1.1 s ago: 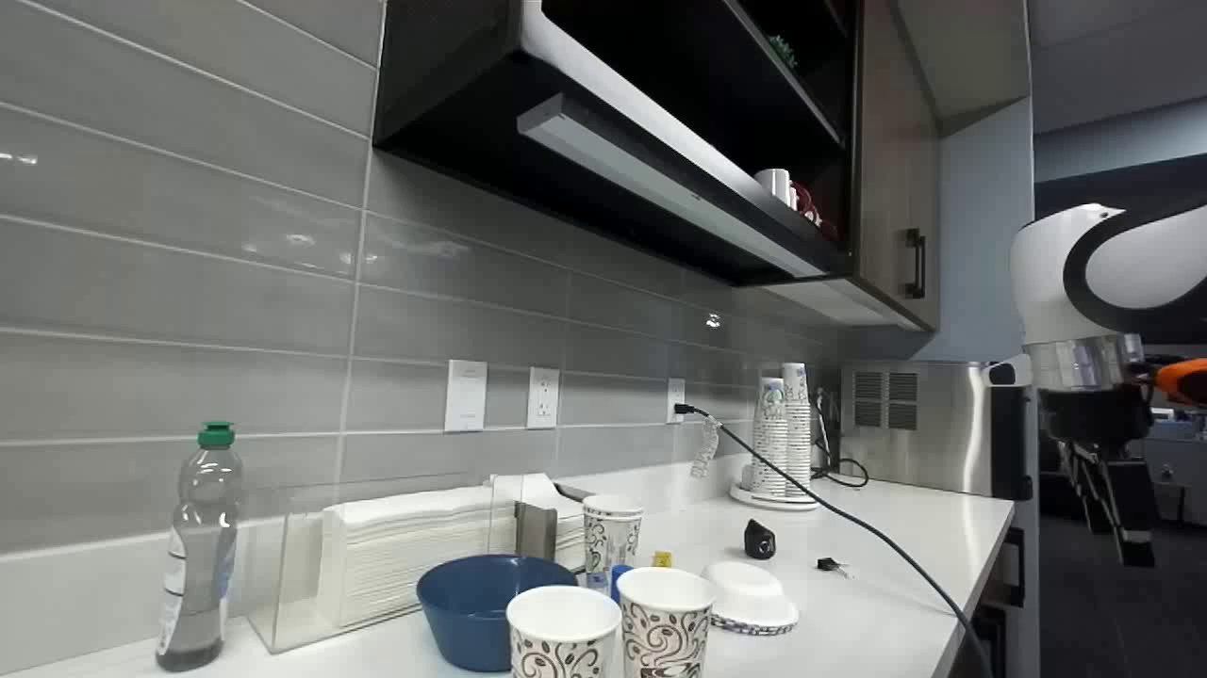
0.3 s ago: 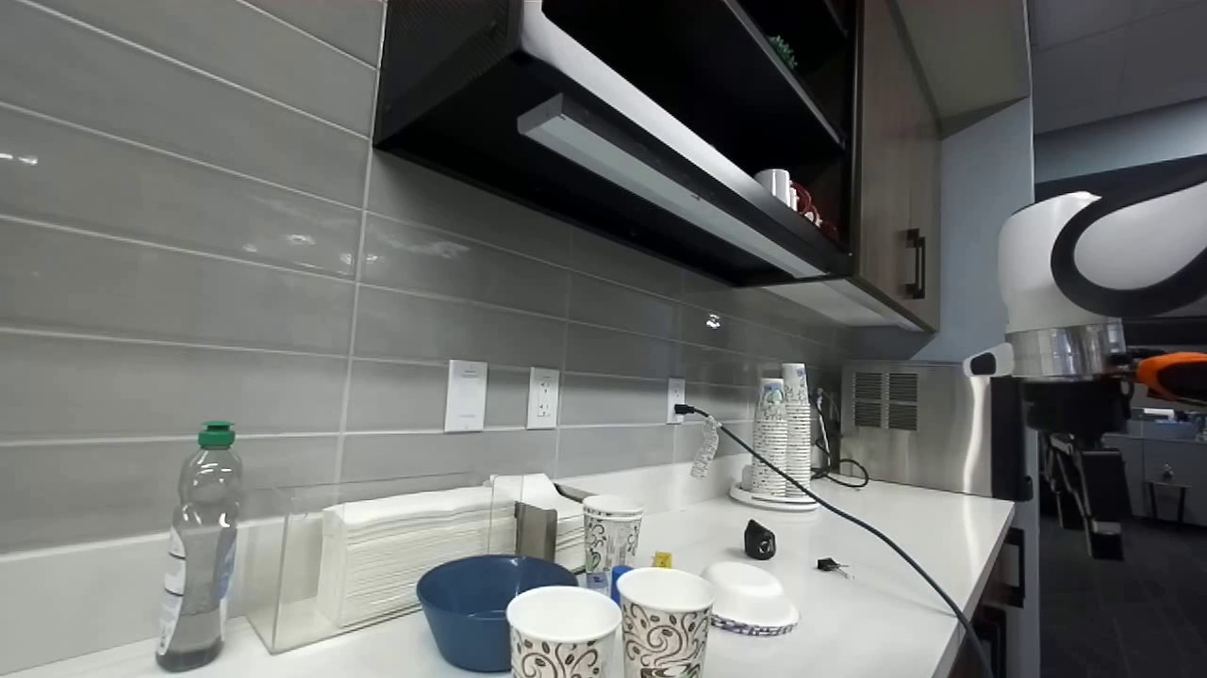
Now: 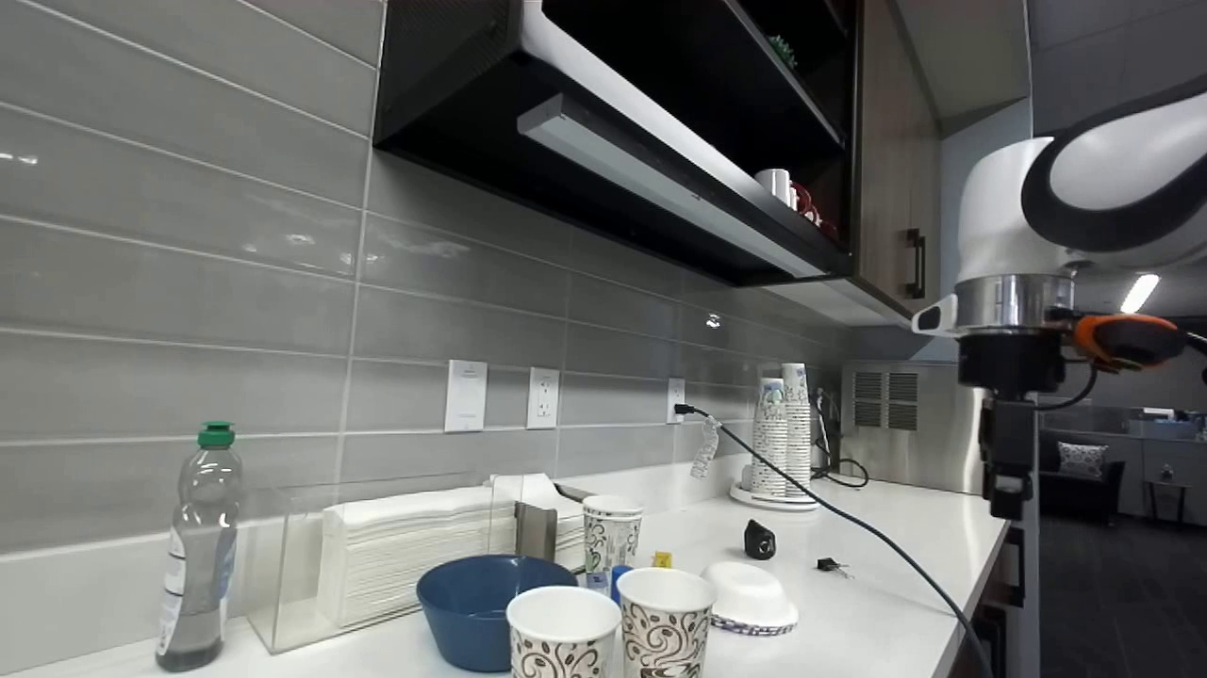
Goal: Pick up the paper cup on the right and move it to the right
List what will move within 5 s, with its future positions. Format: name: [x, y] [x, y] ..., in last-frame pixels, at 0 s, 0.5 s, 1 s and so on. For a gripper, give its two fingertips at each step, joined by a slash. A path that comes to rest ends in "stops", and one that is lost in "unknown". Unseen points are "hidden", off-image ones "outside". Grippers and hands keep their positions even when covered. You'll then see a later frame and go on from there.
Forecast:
patterned paper cup: [666, 635] [666, 635] [666, 635] [666, 635] [666, 635] [666, 635] [666, 635] [666, 635] [667, 626] [672, 608] [700, 557]
gripper: [999, 500]/[1007, 517] [929, 453]/[907, 459] [907, 454]/[871, 463] [820, 481]/[757, 484] [773, 498]/[709, 492] [751, 523]/[686, 519] [746, 564]/[682, 569] [732, 586]/[680, 590] [716, 605]/[694, 608] [703, 576]/[701, 577] [755, 508]/[752, 507]

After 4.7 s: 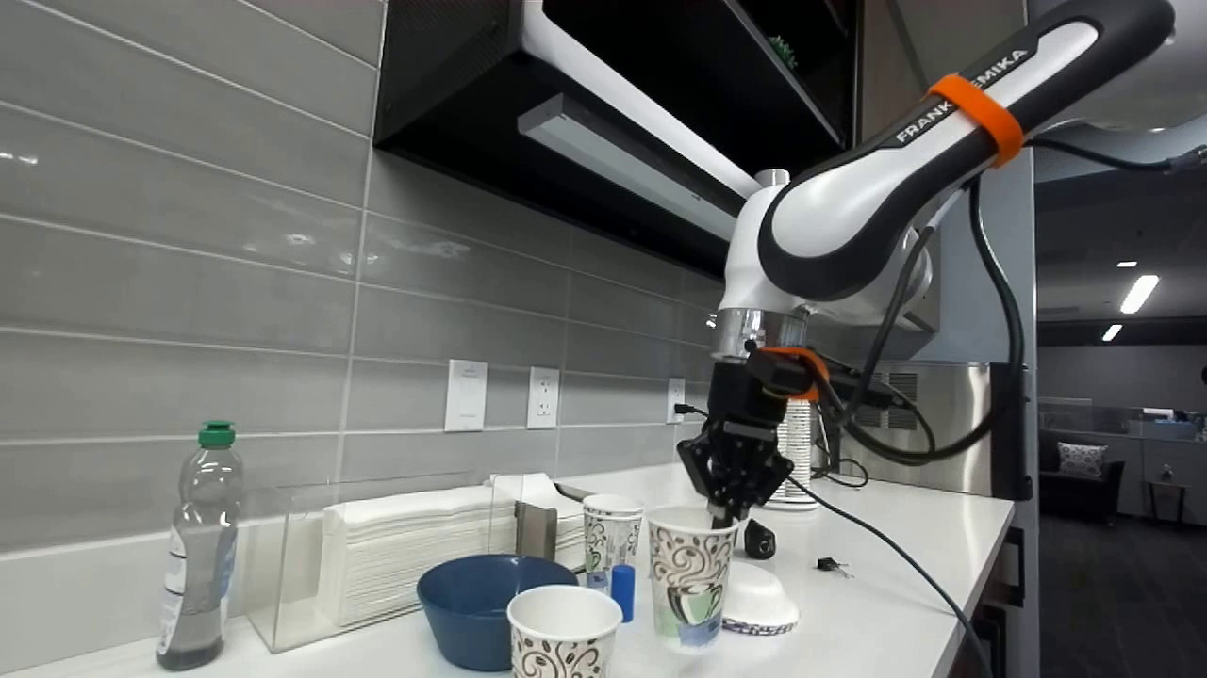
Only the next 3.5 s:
patterned paper cup: [692, 576] [704, 547] [716, 518] [727, 499] [731, 516] [734, 527] stops
gripper: [725, 540]/[722, 540] [754, 509]/[752, 508] [750, 480]/[748, 479] [754, 483]/[752, 482] [754, 508]/[753, 507] [758, 519]/[746, 513] [788, 452]/[749, 439] [801, 453]/[735, 438]

